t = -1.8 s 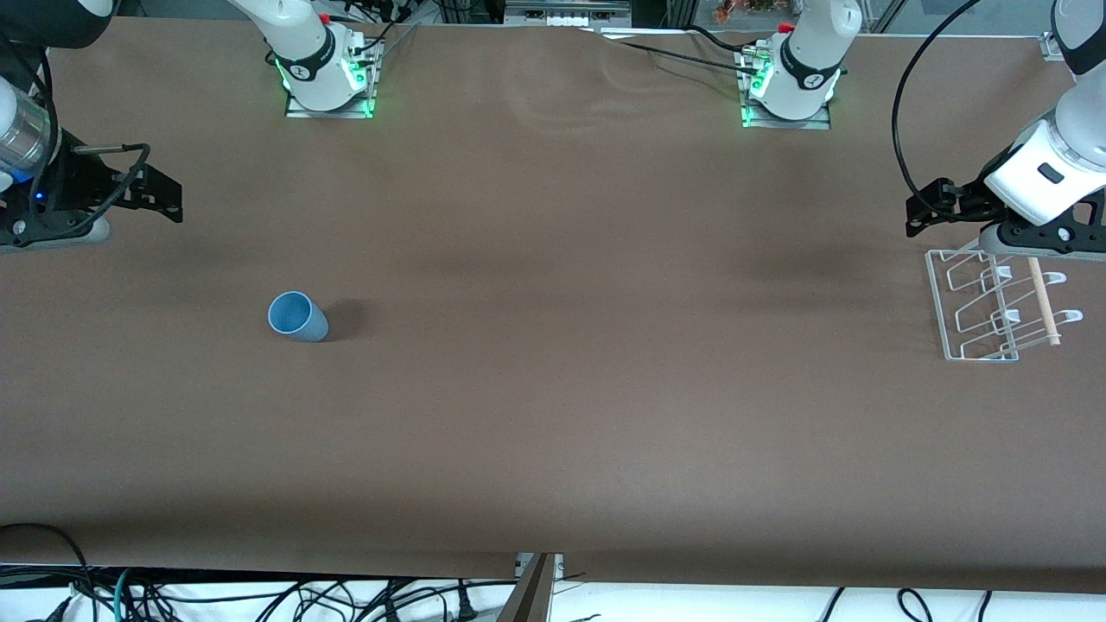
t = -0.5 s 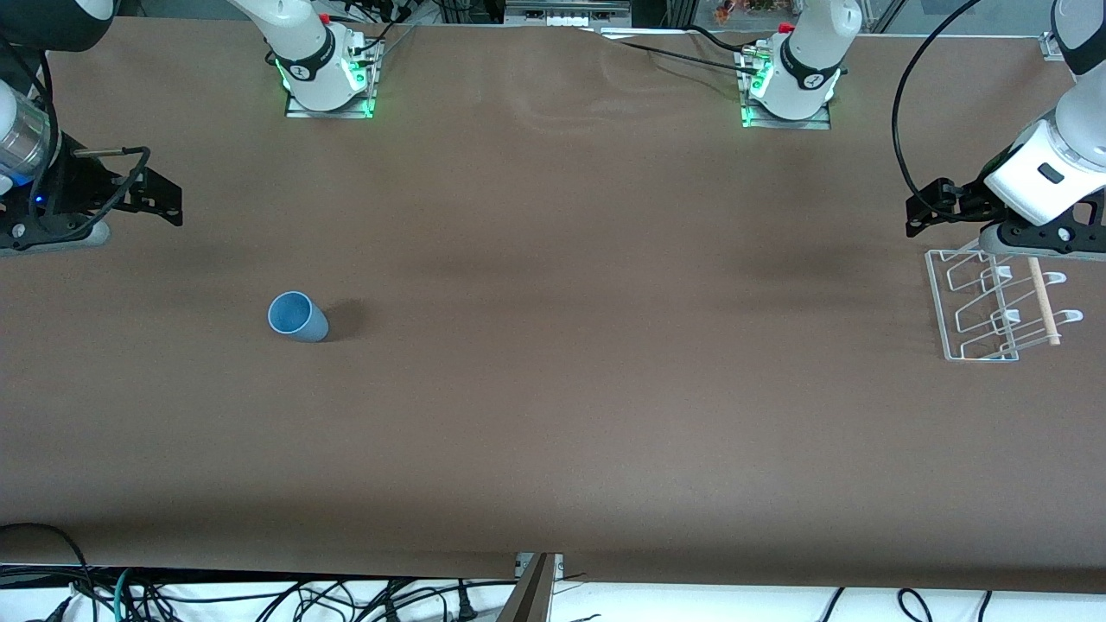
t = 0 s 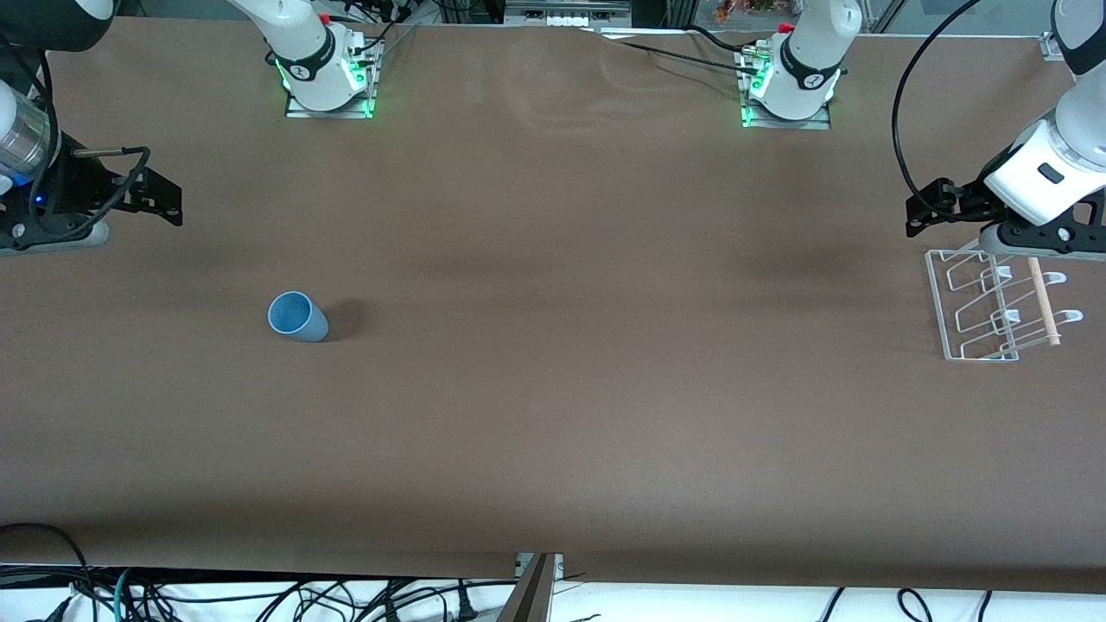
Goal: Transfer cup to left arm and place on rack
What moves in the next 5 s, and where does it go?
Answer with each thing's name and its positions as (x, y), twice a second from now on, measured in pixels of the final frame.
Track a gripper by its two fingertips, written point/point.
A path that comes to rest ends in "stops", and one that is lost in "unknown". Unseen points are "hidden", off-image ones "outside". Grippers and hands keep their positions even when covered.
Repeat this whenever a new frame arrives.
blue cup: (297, 316) (297, 316) (297, 316) (297, 316) (297, 316) (298, 316) (305, 317) (315, 325) (363, 341) (447, 348) (512, 345)
robot's left gripper: (910, 231)/(979, 236) (910, 231)/(979, 236) (907, 230)/(975, 236) (904, 229)/(972, 236) (912, 233)/(981, 239) (914, 233)/(983, 239) (925, 231)/(993, 234) (925, 232)/(993, 235) (926, 232)/(993, 235) (931, 232)/(999, 235) (936, 236)/(1002, 237)
robot's right gripper: (103, 227)/(176, 220) (104, 229)/(177, 222) (149, 286)/(213, 279) (196, 331)/(252, 324) (232, 332)/(282, 326) (247, 321)/(295, 316) (272, 318)/(291, 317) (287, 322)/(289, 322) (331, 341)/(334, 341) (441, 349)/(443, 349) (513, 349)/(515, 350)

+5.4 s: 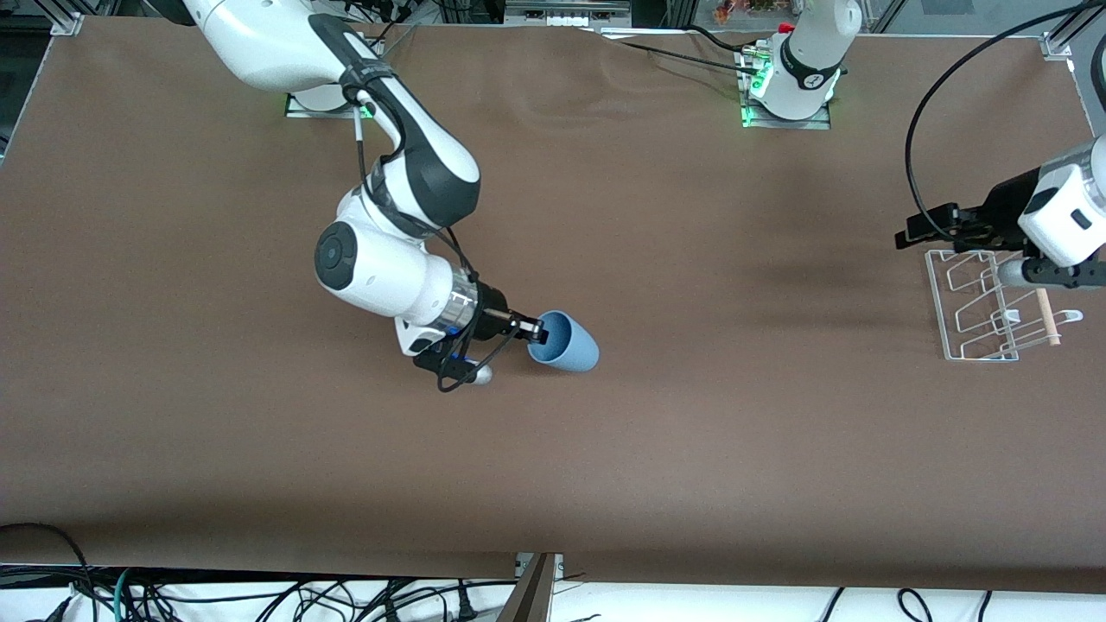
blue cup: (563, 342) (624, 323) (651, 308) (660, 301) (661, 301) (665, 300) (680, 297) (696, 294) (773, 299) hidden hidden
robot's left gripper: (895, 242)/(947, 247) (823, 258)/(850, 289) (759, 286)/(765, 340) (702, 291)/(701, 353) (682, 286)/(675, 345) (667, 285)/(660, 329) (670, 287)/(663, 331) (696, 271)/(693, 317) (785, 274)/(791, 315) (876, 259)/(896, 296) (977, 260)/(1008, 297)
robot's right gripper: (542, 337)/(544, 338) (603, 317)/(605, 317) (629, 301)/(631, 302) (638, 292)/(640, 293) (639, 292)/(641, 293) (640, 292)/(642, 293) (636, 290)/(647, 296) (561, 302)/(597, 327) (456, 314)/(503, 329) (318, 336)/(369, 341) (206, 322)/(269, 325)

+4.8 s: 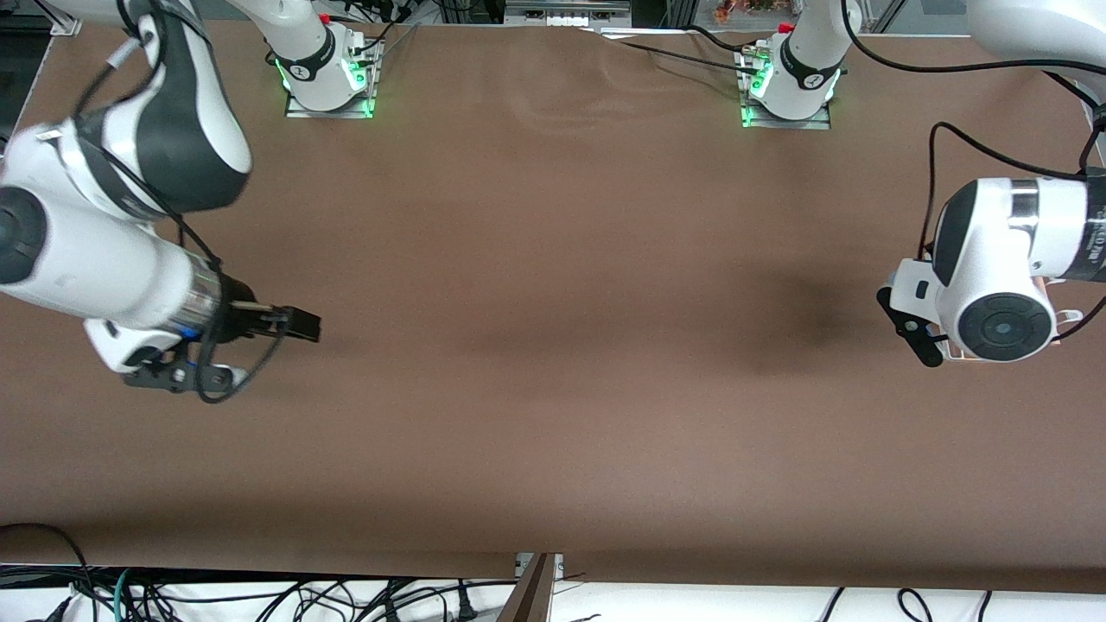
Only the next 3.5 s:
blue cup: hidden hidden (1039, 283) (1033, 294) (1028, 302) hidden hidden (973, 328)
robot's left gripper: (940, 256)/(967, 293) (1007, 269)/(1041, 305) (1029, 258)/(1063, 293) (1032, 276)/(1065, 309) (1020, 285)/(1051, 317) (1009, 292)/(1040, 325) (980, 281)/(1031, 314) (937, 286)/(1001, 299)
robot's right gripper: (258, 332)/(317, 336) (141, 303)/(211, 308) (79, 290)/(155, 287) (76, 271)/(152, 263) stops

